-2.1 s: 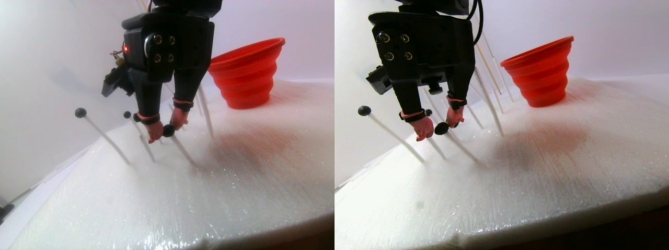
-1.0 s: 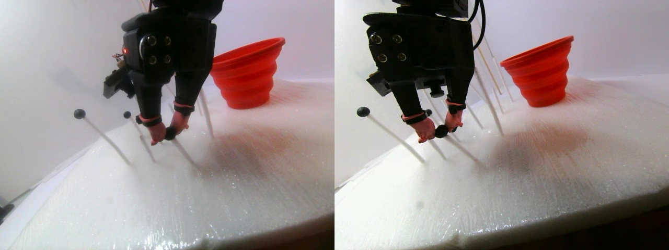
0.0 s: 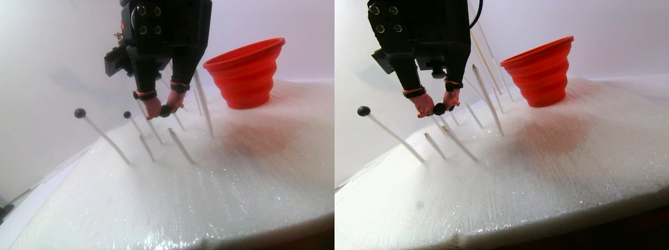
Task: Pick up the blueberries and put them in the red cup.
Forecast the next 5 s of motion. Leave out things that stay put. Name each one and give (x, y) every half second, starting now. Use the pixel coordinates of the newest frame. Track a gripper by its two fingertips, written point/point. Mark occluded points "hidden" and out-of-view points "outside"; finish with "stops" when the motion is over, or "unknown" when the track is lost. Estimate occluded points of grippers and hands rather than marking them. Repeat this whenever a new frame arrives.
blueberry: (166, 110) (172, 99) (177, 87) (183, 76) (192, 69) (201, 59) (212, 56) (222, 54) hidden hidden hidden
black gripper with pink fingertips: (155, 116)/(172, 108) (161, 103)/(178, 97) (167, 91)/(184, 86) (175, 80)/(190, 75) (184, 72)/(199, 67) (192, 64)/(207, 57) (204, 60)/(219, 53) (213, 58)/(228, 50) (208, 59)/(226, 51) (197, 59)/(217, 52) (176, 60)/(194, 54)

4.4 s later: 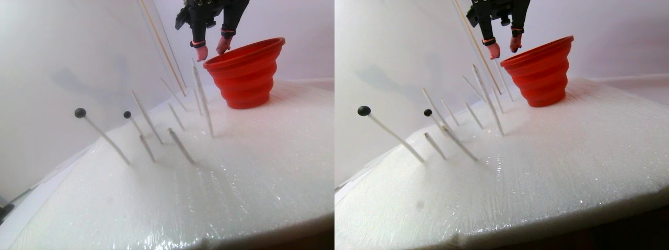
black gripper with pink fingertips: (202, 58)/(222, 52) (180, 60)/(199, 54) (158, 61)/(176, 56) (141, 61)/(161, 58) (126, 66)/(147, 63) (119, 76)/(140, 72) (114, 87)/(135, 83) (112, 95)/(132, 91) (113, 101)/(133, 97) (115, 107)/(133, 103) (117, 111)/(133, 105)

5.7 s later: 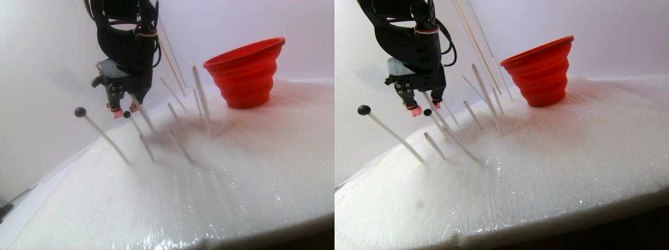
blueberry: (127, 115) (127, 115) (127, 115) (127, 115) (127, 115) (126, 113) (124, 107) (122, 100) (124, 94) (132, 85) (140, 75)
black gripper with pink fingertips: (118, 117)/(134, 110) (118, 119)/(134, 112) (117, 120)/(134, 114) (116, 121)/(134, 114) (117, 120)/(133, 114) (118, 118)/(132, 112) (116, 111)/(131, 105) (114, 105)/(129, 98) (116, 98)/(130, 93) (124, 89)/(138, 85) (131, 80)/(146, 75)

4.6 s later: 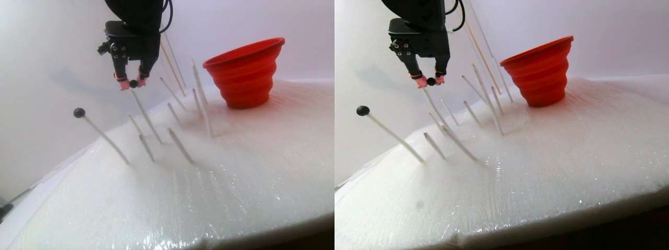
blueberry: (134, 83) (141, 73) (149, 62) (158, 54) (171, 49) (184, 45) (197, 42) hidden hidden hidden hidden
black gripper with pink fingertips: (125, 87)/(140, 83) (133, 78)/(148, 73) (140, 68)/(156, 63) (150, 59)/(166, 54) (162, 55)/(177, 49) (174, 52)/(191, 45) (187, 50)/(204, 44) (194, 51)/(213, 45) (200, 53)/(220, 46) (203, 55)/(223, 48) (192, 59)/(211, 53)

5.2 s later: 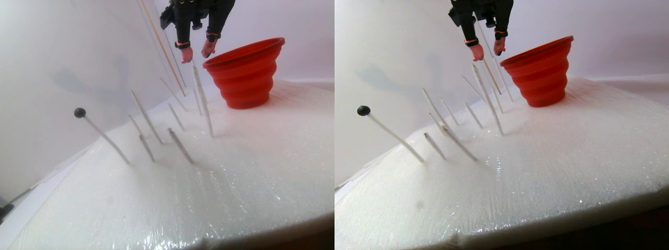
black gripper with pink fingertips: (187, 60)/(206, 55) (173, 50)/(192, 46) (155, 44)/(175, 41) (132, 36)/(154, 34) (105, 43)/(131, 43) (84, 50)/(113, 51) (72, 60)/(102, 60) (64, 73)/(94, 73) (61, 87)/(92, 85) (61, 100)/(92, 96) (62, 108)/(93, 104)

